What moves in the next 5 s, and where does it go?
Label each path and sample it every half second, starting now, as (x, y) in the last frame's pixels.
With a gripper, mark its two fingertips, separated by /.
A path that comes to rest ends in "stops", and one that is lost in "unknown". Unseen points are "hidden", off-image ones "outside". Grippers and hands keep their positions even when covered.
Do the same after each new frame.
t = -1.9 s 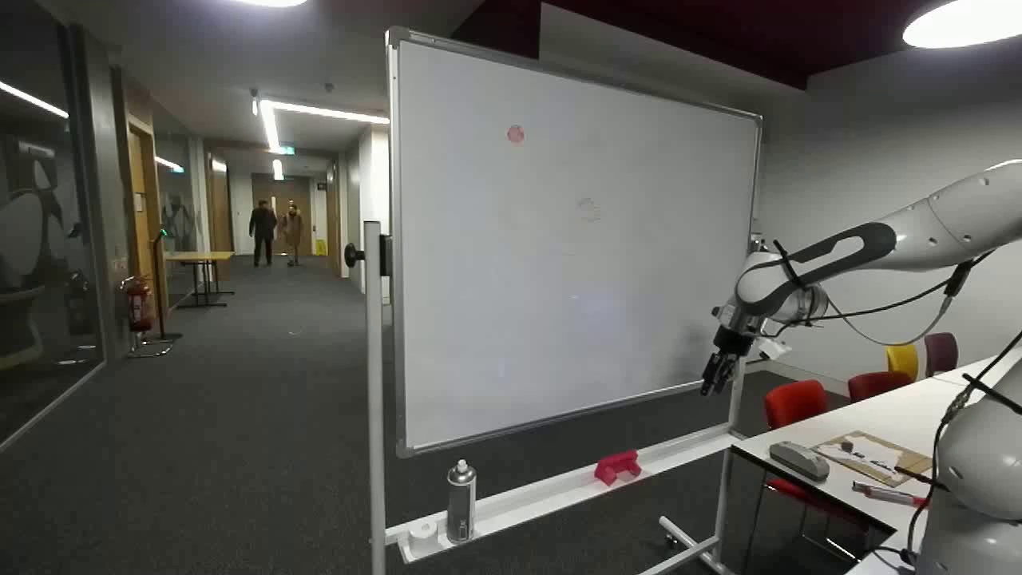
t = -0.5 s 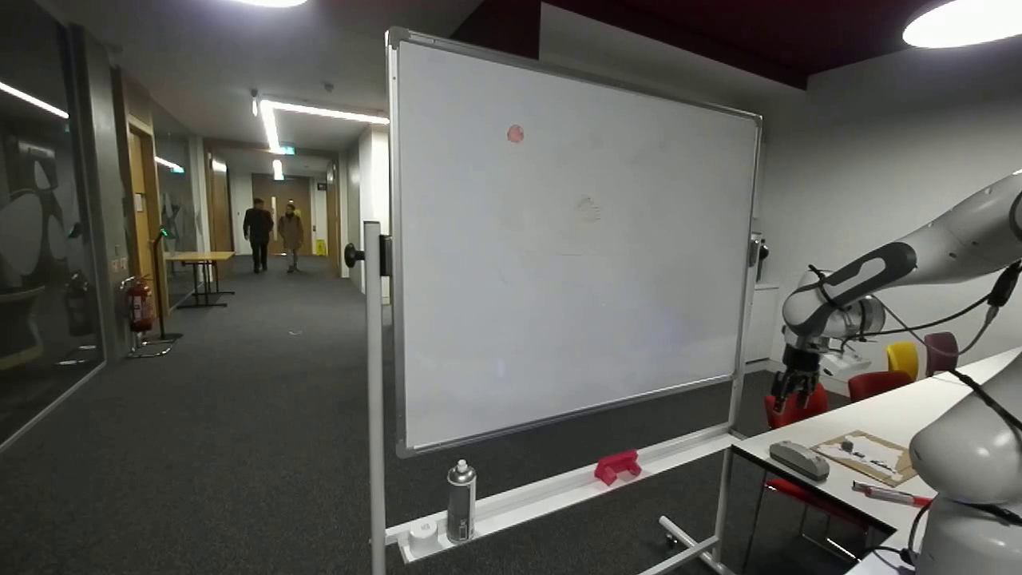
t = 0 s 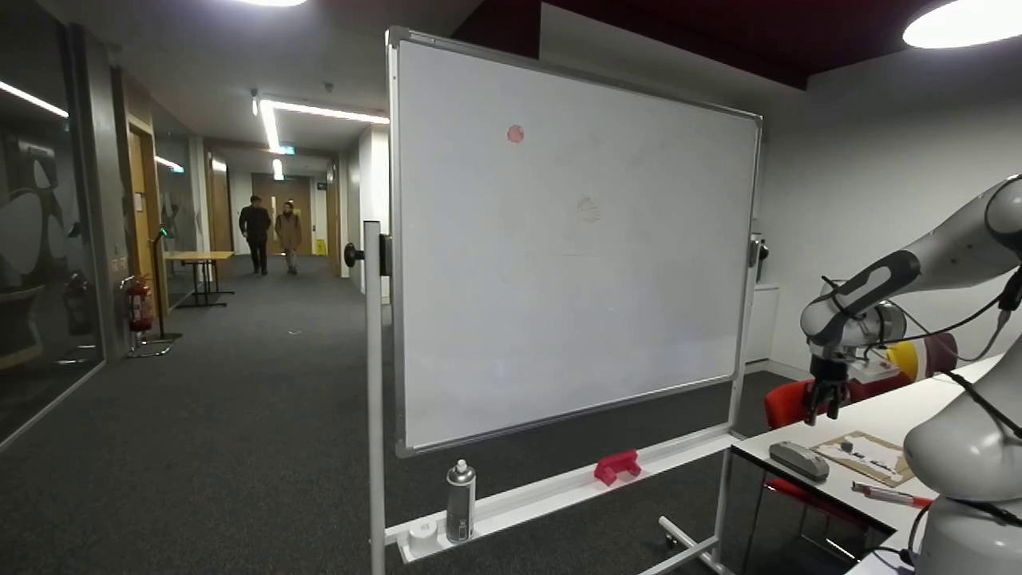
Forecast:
gripper: (831, 417)/(811, 424) (822, 409)/(805, 422) (832, 424)/(814, 435) (832, 433)/(815, 440) (818, 425)/(801, 433) (822, 437)/(801, 443) (831, 445)/(811, 452) (815, 443)/(799, 451) stops

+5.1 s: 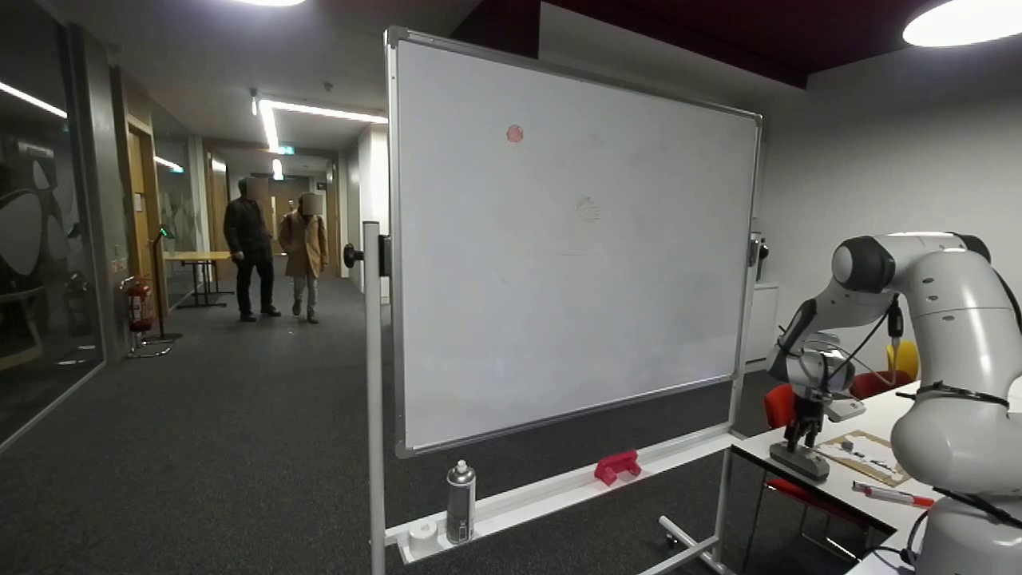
grey whiteboard eraser: (798, 462) (798, 460) (797, 459) (794, 445) (792, 431) (793, 419) (793, 407) (783, 392) (760, 371) (737, 351) (721, 332)
gripper: (809, 446)/(793, 453) (810, 448)/(794, 455) (805, 450)/(795, 454) (798, 437)/(787, 442) (798, 423)/(786, 429) (800, 395)/(787, 405) (797, 388)/(784, 398) (798, 388)/(784, 398) (795, 388)/(782, 399) (754, 361)/(742, 372) (721, 308)/(709, 319)

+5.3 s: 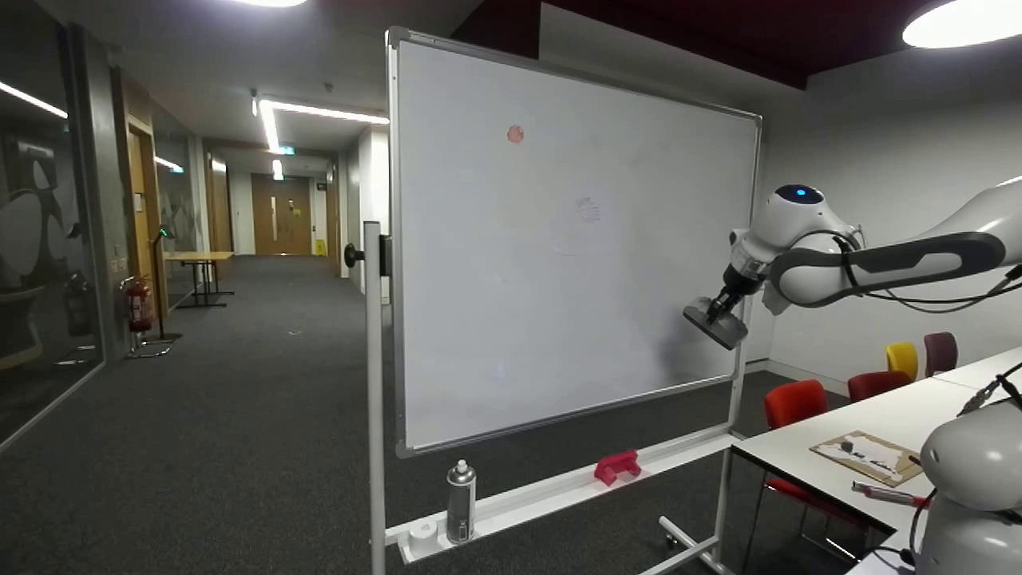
grey whiteboard eraser: (715, 323) (708, 319) (664, 287) (633, 237) (624, 229) (617, 226) (609, 233) (605, 222) (604, 204) (614, 194) (600, 208)
gripper: (722, 312)/(709, 322) (715, 310)/(702, 321) (672, 277)/(660, 287) (642, 228)/(630, 238) (630, 216)/(618, 226) (628, 219)/(616, 230) (620, 226)/(609, 237) (610, 224)/(601, 236) (615, 194)/(605, 206) (625, 187)/(613, 198) (609, 200)/(598, 210)

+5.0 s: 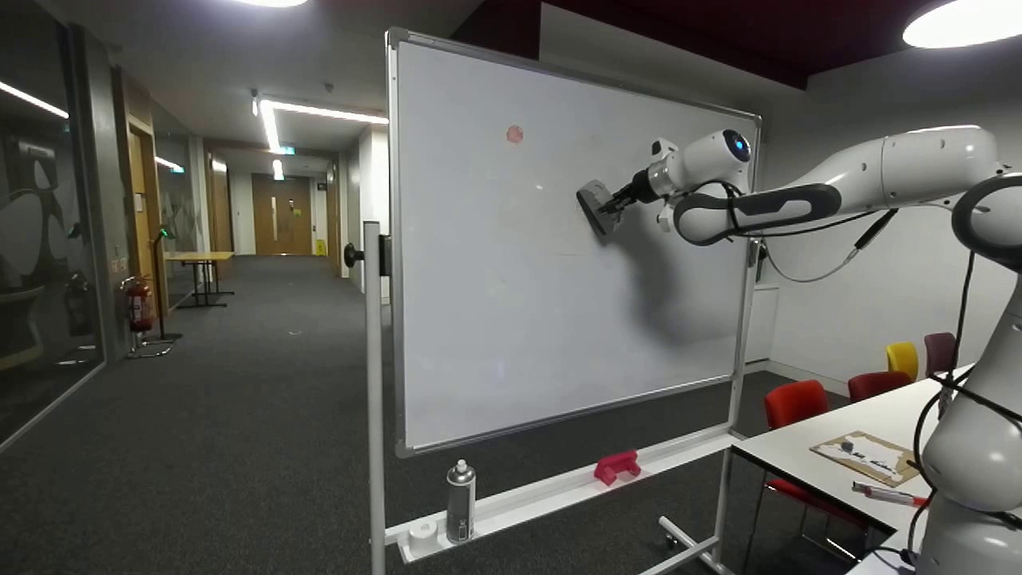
grey whiteboard eraser: (600, 208) (599, 208) (596, 206) (598, 198) (592, 203) (586, 207) (584, 233) (584, 244) (573, 215) (561, 184) (554, 168)
gripper: (609, 200)/(598, 210) (608, 199)/(597, 209) (606, 201)/(596, 212) (610, 189)/(599, 199) (605, 182)/(595, 193) (597, 200)/(588, 213) (594, 227)/(587, 241) (594, 236)/(587, 250) (592, 209)/(584, 223) (573, 177)/(564, 192) (554, 161)/(546, 178)

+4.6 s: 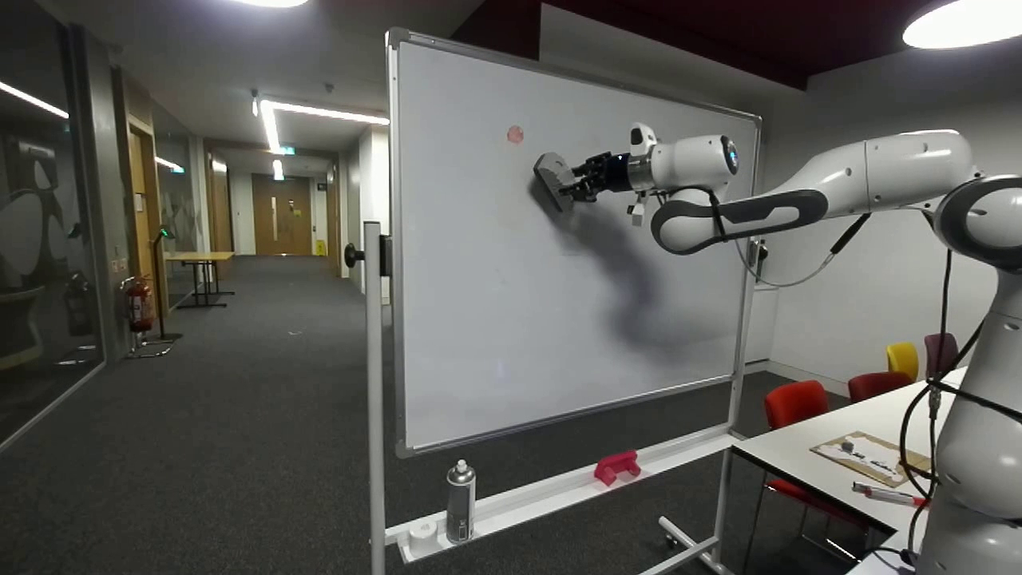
grey whiteboard eraser: (556, 180) (554, 165) (552, 152) (552, 152) (552, 152) (550, 154) (538, 155) (529, 132) (523, 111) (523, 107) (519, 114)
gripper: (566, 174)/(558, 189) (556, 155)/(548, 172) (564, 143)/(553, 159) (564, 143)/(553, 159) (564, 143)/(553, 159) (562, 146)/(552, 162) (550, 148)/(540, 164) (538, 131)/(528, 149) (534, 97)/(523, 117) stops

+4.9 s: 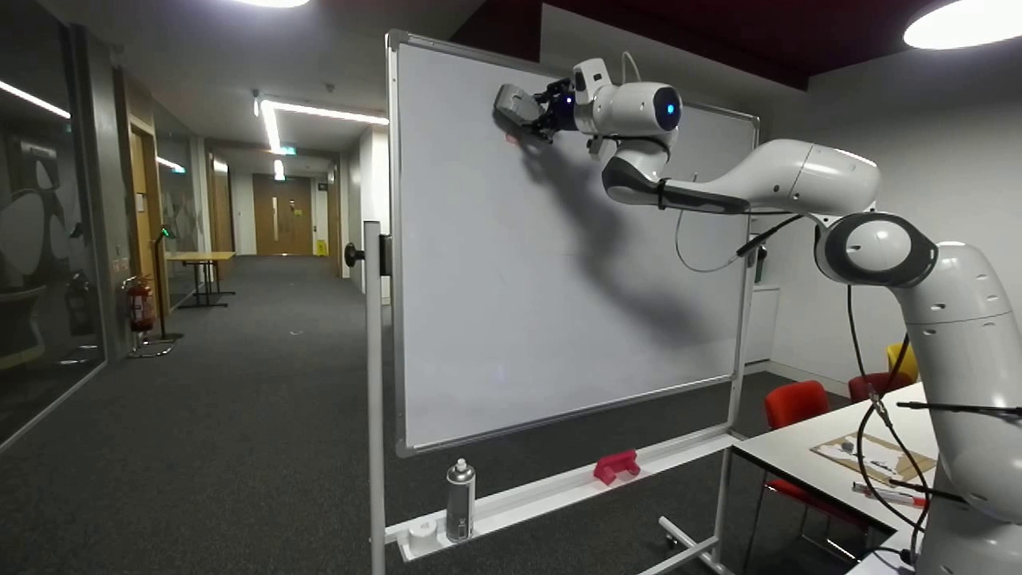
grey whiteboard eraser: (519, 112) (516, 130) (513, 148) (513, 166) (518, 159) (524, 135) (518, 135) (513, 144) (510, 150) (510, 150) (522, 126)
gripper: (531, 101)/(522, 123) (525, 116)/(518, 138) (521, 137)/(516, 159) (521, 164)/(517, 186) (526, 153)/(521, 174) (537, 117)/(529, 137) (527, 123)/(519, 143) (516, 144)/(510, 165) (511, 158)/(506, 179) (521, 136)/(514, 156) (540, 106)/(532, 126)

